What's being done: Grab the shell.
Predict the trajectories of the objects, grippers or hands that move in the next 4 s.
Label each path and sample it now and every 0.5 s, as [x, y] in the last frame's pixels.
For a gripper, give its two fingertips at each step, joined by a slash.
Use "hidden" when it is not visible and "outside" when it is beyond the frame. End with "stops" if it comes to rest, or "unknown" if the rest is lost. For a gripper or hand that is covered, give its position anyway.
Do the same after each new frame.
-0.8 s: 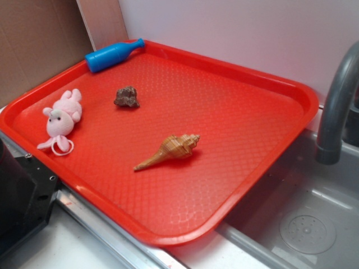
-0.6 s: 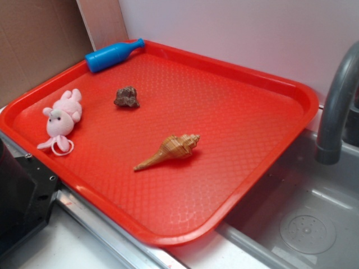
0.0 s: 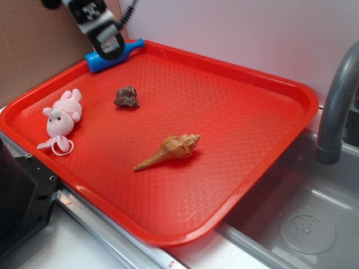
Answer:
brown spiral seashell: [172, 150] [172, 150] [172, 150] [172, 150] [171, 151] [169, 157] [170, 162] [174, 159] [176, 156]
robot's right gripper: [103, 33]/[118, 54] [125, 45]/[134, 70] [125, 45]/[135, 70] [160, 83]/[160, 113] [186, 133]/[186, 165] [186, 157]/[187, 184] [195, 163]/[197, 189] [200, 151]/[205, 182] [194, 151]/[197, 174]

